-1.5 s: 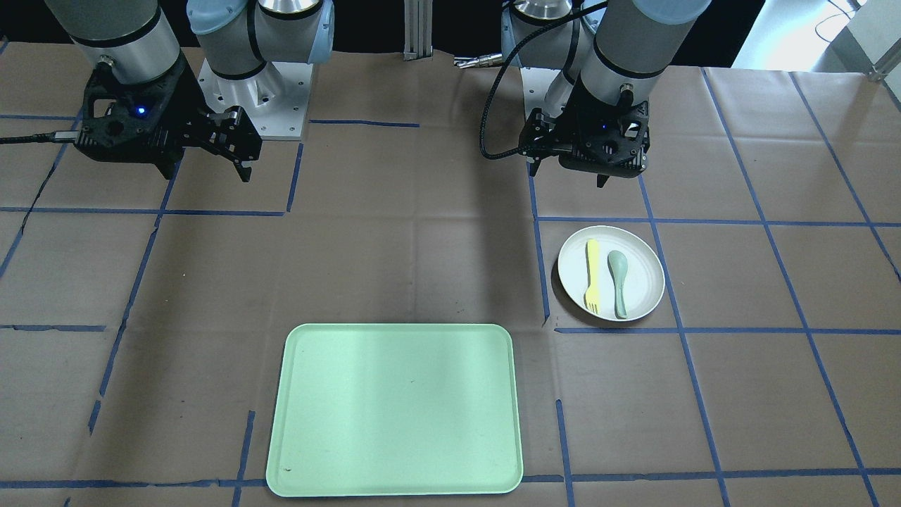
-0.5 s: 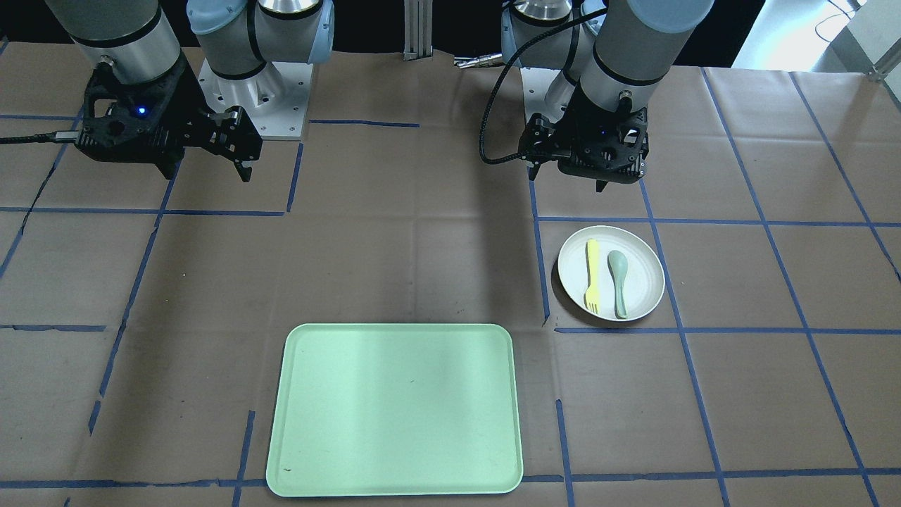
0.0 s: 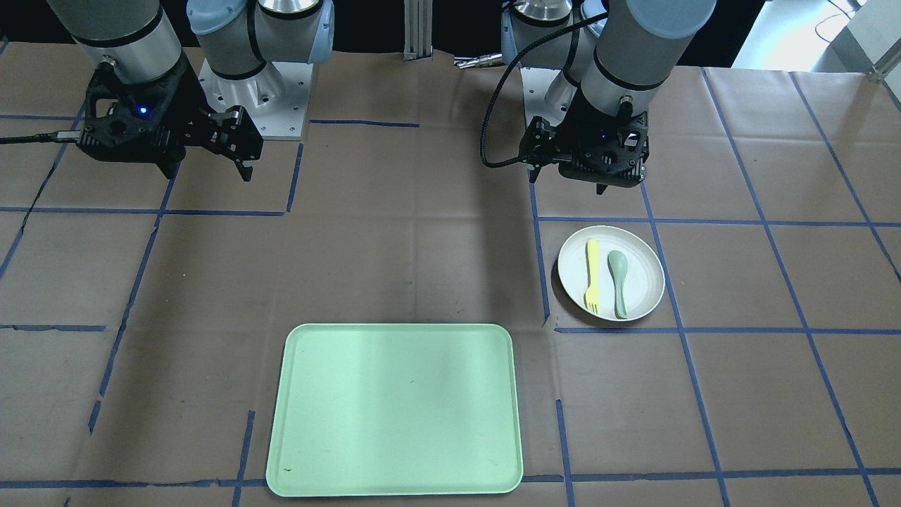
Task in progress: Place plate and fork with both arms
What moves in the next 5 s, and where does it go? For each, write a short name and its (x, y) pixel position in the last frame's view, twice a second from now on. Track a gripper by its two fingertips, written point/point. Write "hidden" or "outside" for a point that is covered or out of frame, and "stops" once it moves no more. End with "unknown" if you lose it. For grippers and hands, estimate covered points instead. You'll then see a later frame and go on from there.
white round plate: (611, 273) (611, 273) (611, 273) (611, 273) (611, 273) (611, 273) (611, 273) (611, 273) (611, 273) (610, 273) (589, 285)
yellow plastic fork: (593, 276) (593, 276) (593, 276) (593, 276) (593, 276) (593, 276) (593, 276) (593, 276) (593, 276) (592, 276) (570, 290)
grey-green spoon: (618, 282) (618, 282) (618, 282) (618, 282) (618, 282) (618, 282) (618, 282) (618, 282) (618, 282) (618, 282) (597, 293)
robot's left gripper: (595, 189)/(535, 178) (626, 198)/(569, 194) (661, 228)/(608, 227) (691, 262)/(643, 257) (692, 279)/(649, 274) (684, 283)/(642, 275) (684, 279)/(642, 271) (680, 278)/(639, 269) (668, 278)/(640, 272) (656, 277)/(650, 276) (652, 280)/(650, 279)

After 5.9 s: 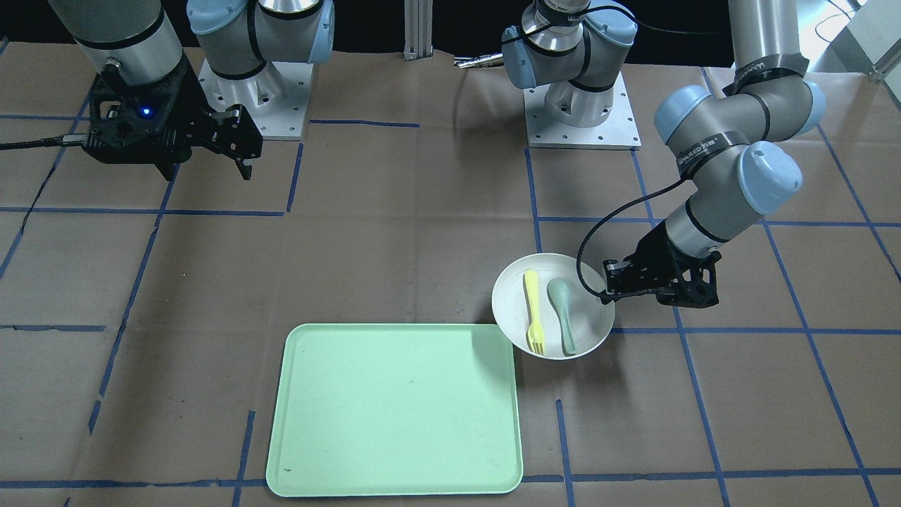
white round plate: (553, 306) (501, 344) (448, 383) (409, 413) (407, 421) stops
yellow plastic fork: (534, 313) (481, 350) (429, 387) (391, 416) (390, 423) stops
grey-green spoon: (562, 313) (510, 352) (458, 391) (421, 421) stops
robot's left gripper: (604, 300)/(602, 299) (532, 331)/(530, 331) (480, 378)/(478, 378) (467, 414)/(465, 413) (473, 415)/(459, 413) (513, 372)/(463, 366) (573, 254)/(510, 248) (607, 166)/(541, 162) (610, 166)/(544, 162) (607, 169)/(540, 166) (588, 171)/(523, 164)
robot's right gripper: (246, 175)/(175, 176) (246, 175)/(175, 176) (246, 175)/(175, 176) (246, 175)/(175, 176) (246, 175)/(175, 176) (246, 175)/(175, 176) (248, 176)/(176, 177) (247, 180)/(175, 180) (264, 218)/(191, 216) (345, 291)/(275, 291) (403, 352)/(338, 348)

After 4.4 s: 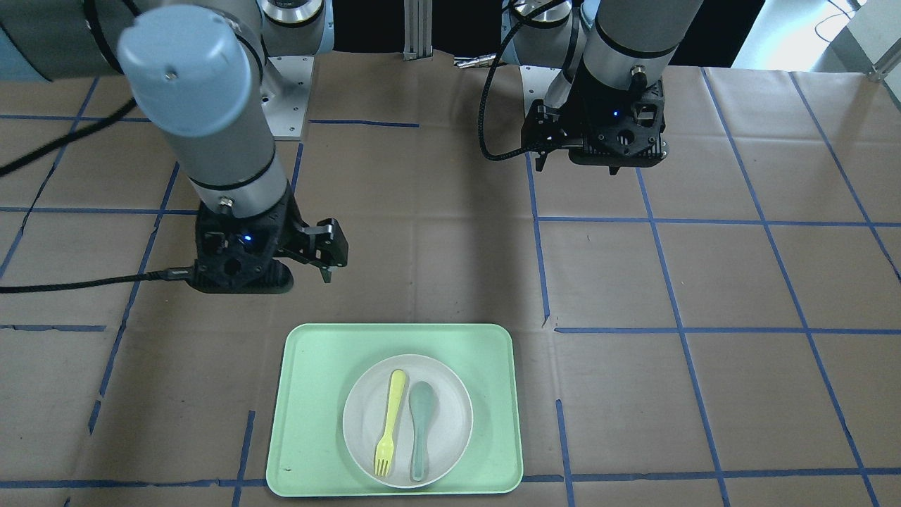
yellow plastic fork: (390, 424) (390, 424) (390, 424) (390, 424) (390, 424) (390, 424) (390, 424) (390, 424) (390, 424) (389, 421) (332, 411)
robot's left gripper: (608, 170)/(542, 167) (594, 171)/(529, 165) (605, 168)/(539, 163) (623, 171)/(557, 170) (623, 167)/(559, 165) (622, 158)/(559, 157) (624, 161)/(561, 160) (628, 163)/(564, 162) stops
robot's right gripper: (318, 269)/(247, 269) (393, 337)/(326, 334) (411, 378)/(349, 374) (410, 407)/(360, 404) (404, 410)/(370, 407) (404, 414)/(375, 412) (405, 416)/(376, 414) (400, 419)/(381, 418) (396, 422)/(386, 422) (399, 416)/(388, 415) (368, 397)/(357, 396)

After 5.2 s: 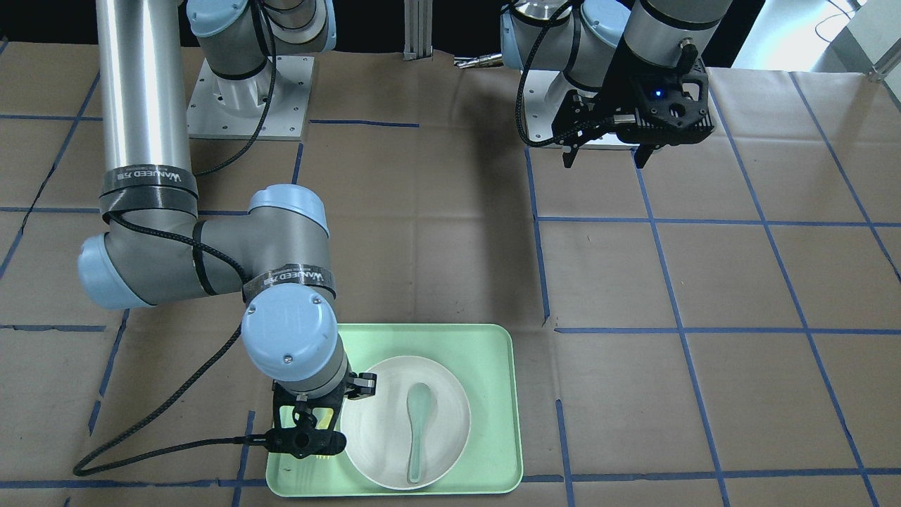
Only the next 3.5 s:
robot's right gripper: (348, 396)/(337, 396) (321, 399)/(310, 398) (316, 409)/(305, 408) (322, 410)/(291, 408) (316, 377)/(253, 376) (268, 291)/(199, 292) (252, 198)/(182, 197) (244, 182)/(174, 179)

